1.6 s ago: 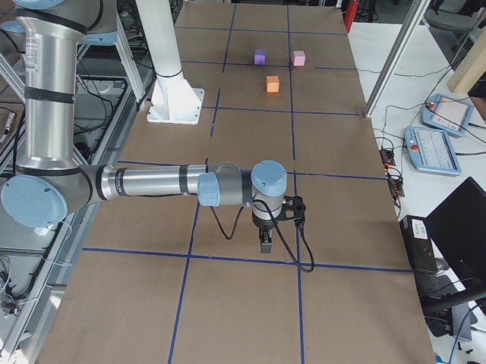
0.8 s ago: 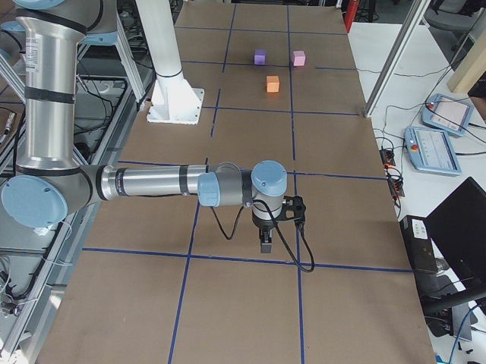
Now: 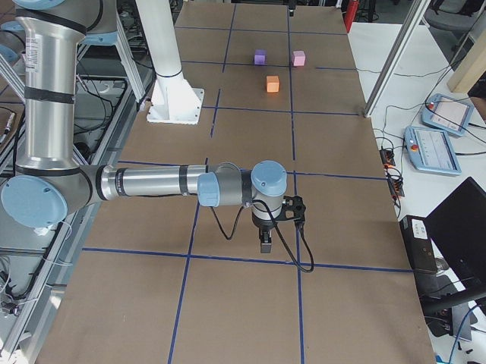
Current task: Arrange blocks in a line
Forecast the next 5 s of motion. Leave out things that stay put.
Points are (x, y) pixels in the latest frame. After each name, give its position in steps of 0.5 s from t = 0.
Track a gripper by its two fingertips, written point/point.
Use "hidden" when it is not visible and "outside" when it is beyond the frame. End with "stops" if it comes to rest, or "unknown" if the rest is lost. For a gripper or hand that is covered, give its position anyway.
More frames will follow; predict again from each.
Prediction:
orange block: (273, 84) (273, 84) (273, 84) (273, 84) (273, 84) (273, 84) (273, 83) (274, 80) (276, 76) (278, 69) (280, 60)
right gripper: (292, 16)/(291, 9) (285, 35)/(284, 27) (279, 54)/(278, 46) (275, 69)/(273, 60) (275, 75)/(273, 67) (275, 81)/(272, 73) (275, 85)/(272, 77) (276, 82)/(274, 74) (276, 79)/(276, 72) (278, 72)/(278, 66) (280, 63)/(280, 57)

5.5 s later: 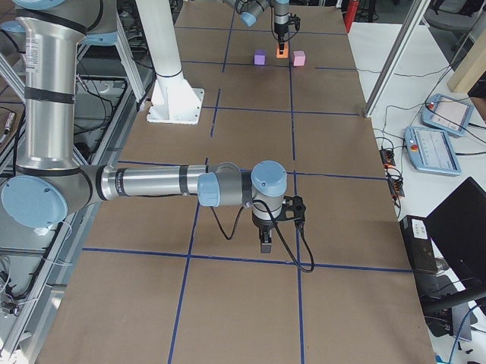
orange block: (283, 50) (283, 54) (281, 55) (280, 56) stops
right gripper: (282, 54)/(283, 47) (282, 57)/(283, 51) (280, 58)/(282, 52) (279, 59)/(281, 52) (280, 58)/(282, 51) (280, 56)/(283, 49) (284, 48)/(285, 41) (292, 26)/(292, 19) (296, 14)/(295, 8) outside outside

